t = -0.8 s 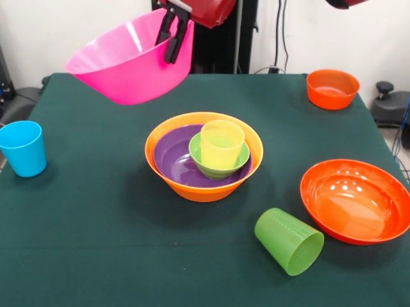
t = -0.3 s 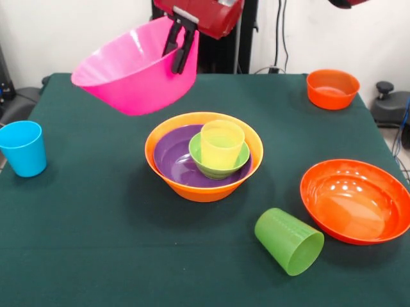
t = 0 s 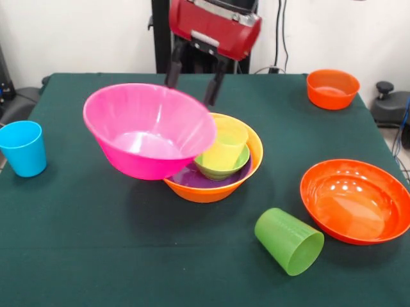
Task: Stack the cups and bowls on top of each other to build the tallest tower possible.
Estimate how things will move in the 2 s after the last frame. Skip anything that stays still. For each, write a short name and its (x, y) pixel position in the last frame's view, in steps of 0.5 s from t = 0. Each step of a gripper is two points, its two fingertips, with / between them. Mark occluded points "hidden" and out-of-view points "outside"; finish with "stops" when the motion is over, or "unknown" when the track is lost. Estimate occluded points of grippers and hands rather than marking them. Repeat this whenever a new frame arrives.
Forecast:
pink bowl: (149, 130) (118, 152) (102, 165) (106, 164) (106, 164)
gripper: (197, 94)/(174, 82) (234, 113)/(203, 102) (216, 77)/(187, 66) (195, 57)/(168, 47) (172, 81)/(148, 70)

